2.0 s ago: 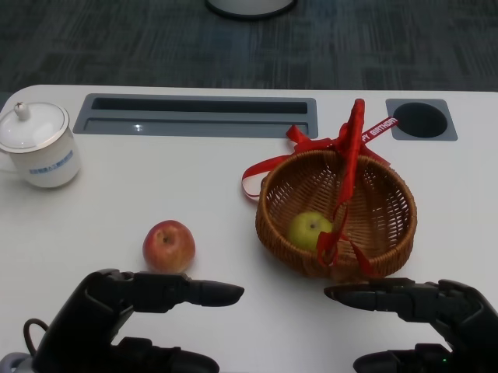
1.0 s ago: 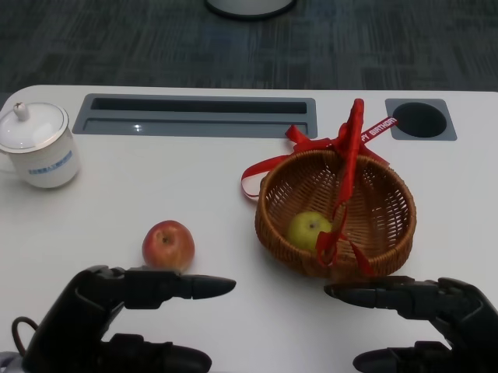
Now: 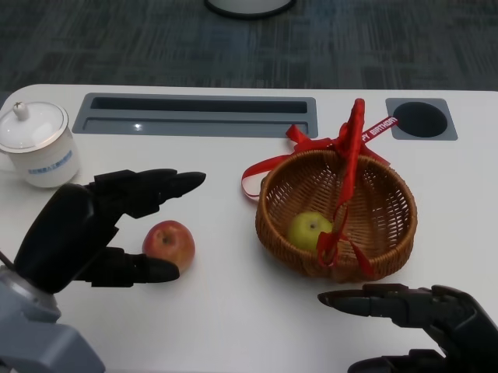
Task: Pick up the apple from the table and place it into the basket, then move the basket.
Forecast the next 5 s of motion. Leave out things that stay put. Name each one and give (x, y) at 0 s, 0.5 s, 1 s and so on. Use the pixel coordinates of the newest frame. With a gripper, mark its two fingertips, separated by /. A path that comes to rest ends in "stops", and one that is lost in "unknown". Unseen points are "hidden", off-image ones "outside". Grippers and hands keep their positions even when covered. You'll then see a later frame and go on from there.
red apple: (169, 247) (169, 247) (169, 247) (169, 243) (169, 241) (176, 240) (189, 231) (225, 205) (266, 174) (294, 164) (312, 169)
left gripper: (178, 272)/(205, 177) (174, 282)/(201, 194) (179, 282)/(198, 198) (183, 274)/(200, 196) (179, 274)/(199, 203) (186, 277)/(205, 201) (200, 270)/(217, 190) (234, 246)/(256, 163) (272, 219)/(302, 131) (298, 208)/(330, 122) (317, 210)/(347, 130)
right gripper: (348, 371)/(318, 297) (348, 371)/(318, 299) (351, 371)/(321, 302) (353, 371)/(322, 309) (355, 371)/(323, 317) (355, 371)/(323, 318) (353, 371)/(320, 316) (350, 371)/(317, 315) (346, 371)/(314, 315) (346, 371)/(314, 316) (349, 371)/(317, 319)

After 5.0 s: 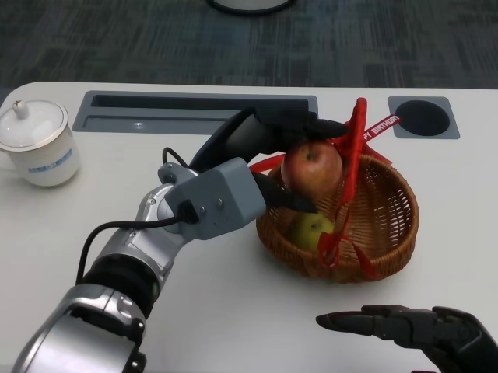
red apple: (312, 169) (319, 182) (325, 192) (326, 194) (326, 194) (325, 194) (324, 194) (323, 194) (324, 193) (321, 169) (322, 169)
wicker basket with red ribbon: (336, 211) (338, 211) (339, 211) (340, 211) (340, 211) (339, 211) (338, 211) (337, 211) (338, 209) (339, 182) (343, 180)
green apple: (310, 233) (313, 233) (314, 233) (314, 234) (314, 234) (314, 234) (313, 234) (311, 234) (312, 231) (320, 207) (324, 207)
left gripper: (317, 210)/(347, 130) (315, 214)/(345, 111) (305, 220)/(336, 97) (260, 236)/(295, 102) (229, 264)/(264, 138) (209, 300)/(237, 193) (197, 325)/(222, 232) (200, 332)/(226, 242) (202, 338)/(227, 249) (204, 340)/(229, 249) (199, 344)/(224, 253)
right gripper: (349, 371)/(317, 319) (349, 371)/(316, 320) (352, 371)/(320, 319) (372, 371)/(341, 307) (389, 362)/(360, 287) (404, 342)/(377, 262) (411, 319)/(386, 234) (401, 303)/(367, 219) (367, 266)/(317, 195) (381, 243)/(336, 162) (385, 255)/(342, 170)

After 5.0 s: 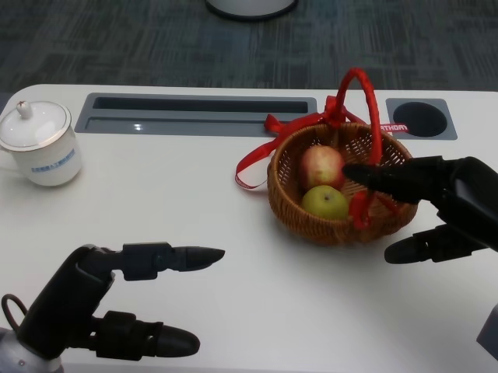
red apple: (322, 169) (315, 169) (333, 166) (334, 166) (334, 166) (334, 166) (334, 166) (334, 166) (342, 164) (359, 158) (389, 145)
wicker basket with red ribbon: (343, 180) (345, 173) (348, 181) (348, 182) (347, 182) (347, 182) (347, 182) (347, 182) (355, 180) (371, 174) (398, 159)
green apple: (324, 207) (335, 205) (323, 203) (324, 203) (323, 203) (323, 203) (323, 203) (323, 203) (331, 200) (347, 192) (375, 176)
left gripper: (199, 344)/(224, 253) (195, 350)/(223, 260) (197, 343)/(223, 257) (199, 339)/(225, 256) (203, 340)/(230, 257) (202, 344)/(229, 262) (201, 348)/(228, 265) (202, 357)/(230, 272) (202, 363)/(230, 279) stops
right gripper: (385, 255)/(342, 170) (408, 280)/(360, 211) (392, 282)/(341, 210) (403, 267)/(355, 192) (428, 272)/(385, 198) (439, 239)/(398, 170) (403, 243)/(356, 180) (387, 258)/(351, 202) (392, 258)/(366, 209) (404, 249)/(382, 205) (425, 229)/(400, 184)

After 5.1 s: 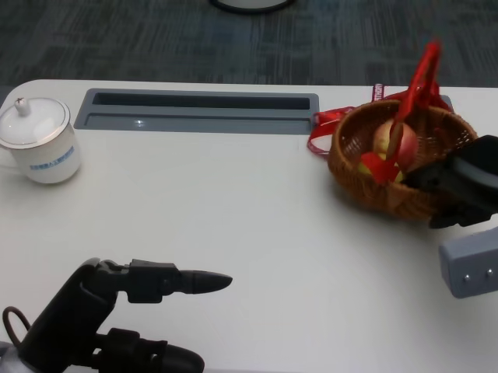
red apple: (395, 143) (432, 128) (443, 122) (446, 128) (448, 135) (449, 137) (448, 138) (455, 138) (460, 141) stops
wicker basket with red ribbon: (404, 156) (436, 138) (446, 132) (446, 138) (446, 144) (446, 145) (447, 145) (451, 146) stops
green apple: (381, 173) (414, 148) (423, 141) (421, 146) (418, 151) (418, 153) (418, 154) (420, 152) stops
left gripper: (203, 364)/(232, 280) (205, 366)/(233, 283) (202, 371)/(230, 294) (204, 371)/(231, 291) (205, 368)/(232, 287) (205, 367)/(232, 286) (204, 365)/(231, 284) (204, 364)/(231, 283) (202, 364)/(230, 283) (200, 361)/(228, 279) (199, 359)/(226, 276)
right gripper: (430, 225)/(404, 180) (457, 194)/(437, 147) (465, 180)/(447, 135) (466, 174)/(442, 120) (467, 168)/(437, 104) (462, 179)/(434, 107) (457, 195)/(433, 113) (471, 243)/(442, 160) (479, 301)/(440, 198) (442, 311)/(402, 210) (406, 320)/(363, 221)

